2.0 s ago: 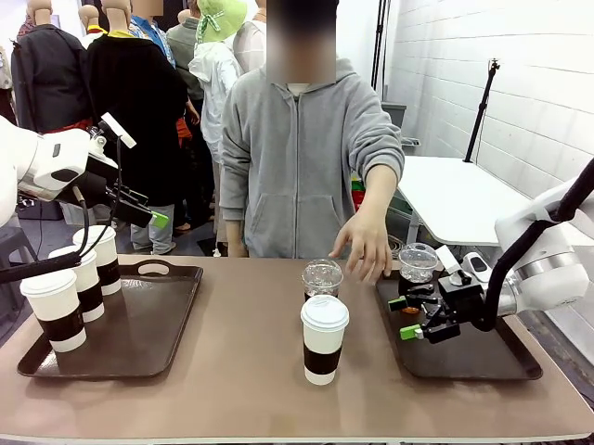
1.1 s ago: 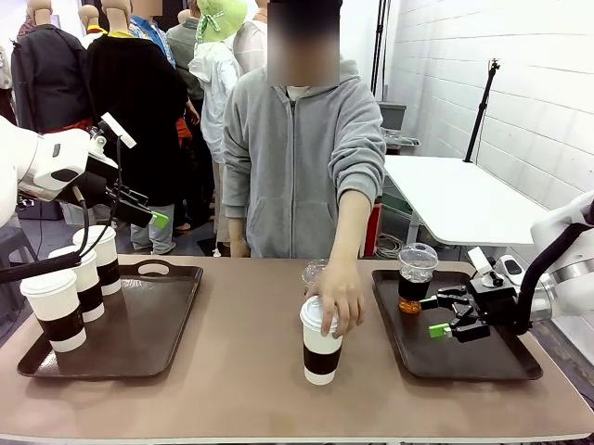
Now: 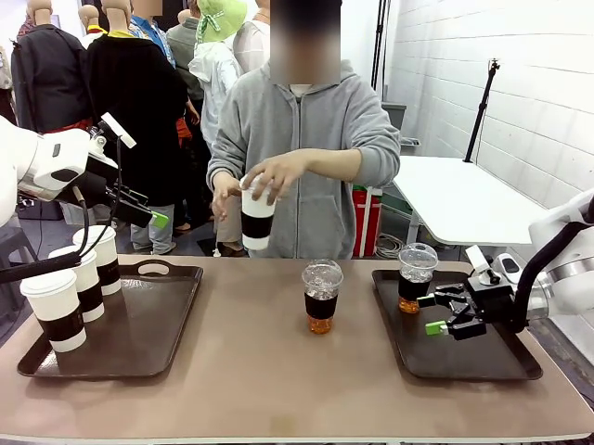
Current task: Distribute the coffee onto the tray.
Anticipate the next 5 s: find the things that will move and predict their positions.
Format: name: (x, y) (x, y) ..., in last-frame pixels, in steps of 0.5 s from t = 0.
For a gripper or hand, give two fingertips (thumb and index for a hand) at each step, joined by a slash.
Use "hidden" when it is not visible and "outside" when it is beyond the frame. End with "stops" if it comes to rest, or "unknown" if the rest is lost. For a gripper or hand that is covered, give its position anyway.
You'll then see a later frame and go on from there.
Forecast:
white lidded paper coffee cup: (259, 212) (262, 209) (226, 222) (170, 238) (135, 271) (132, 278) stops
hand on the left: (240, 192)/(224, 213) (250, 196)/(259, 216) (229, 204)/(218, 232) (191, 232)/(161, 243) (166, 270)/(123, 272) (179, 267)/(137, 271) (243, 245)/(228, 249) (277, 242)/(276, 248) (264, 249)/(258, 256) (253, 254)/(244, 262) (241, 257)/(234, 265)
hand on the right: (259, 177)/(243, 187) (262, 181)/(245, 188) (290, 195)/(285, 207) (329, 243)/(330, 251) (353, 258)/(360, 265) (355, 259)/(361, 267) (360, 262)/(365, 270) (363, 265)/(368, 273) (360, 265)/(366, 274) (355, 265)/(360, 274) (346, 265)/(350, 274)
robot's right gripper: (418, 305)/(426, 329) (400, 306)/(404, 330) (384, 306)/(384, 329) (379, 307)/(375, 329) (379, 307)/(376, 329) (374, 310)/(369, 331) (356, 313)/(346, 333) (349, 306)/(338, 327) (347, 304)/(335, 325) (345, 298)/(332, 318) (337, 298)/(324, 318)

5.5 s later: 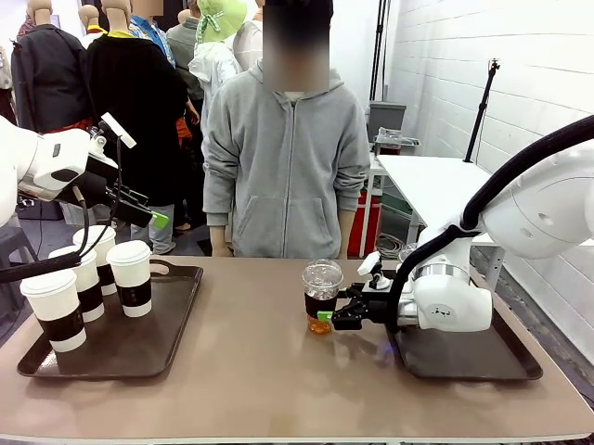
clear plastic iced coffee cup: (321, 296) (321, 296) (320, 295) (319, 287) (349, 272) (392, 266) (412, 279) (413, 285) (424, 301) (436, 311) (437, 320)
robot's right gripper: (331, 295)/(318, 314) (322, 289)/(309, 307) (316, 294)/(305, 307) (314, 288)/(304, 301) (326, 270)/(320, 282) (383, 266)/(384, 280) (395, 282)/(399, 297) (396, 284)/(400, 298) (407, 302)/(414, 319) (419, 311)/(427, 330) (419, 322)/(427, 341)

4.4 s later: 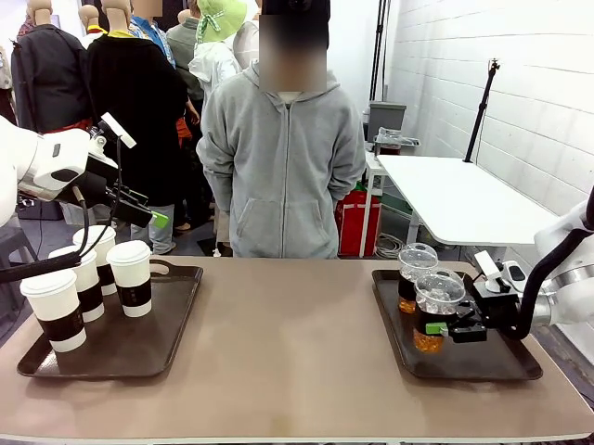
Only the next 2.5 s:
clear plastic iced coffee cup: (435, 310) (437, 319) (435, 325) (437, 325) (440, 324) (443, 324)
robot's right gripper: (418, 309)/(425, 328) (419, 319)/(427, 338) (418, 325)/(426, 344) (422, 323)/(432, 347) (435, 322)/(445, 346) (459, 324)/(467, 345)

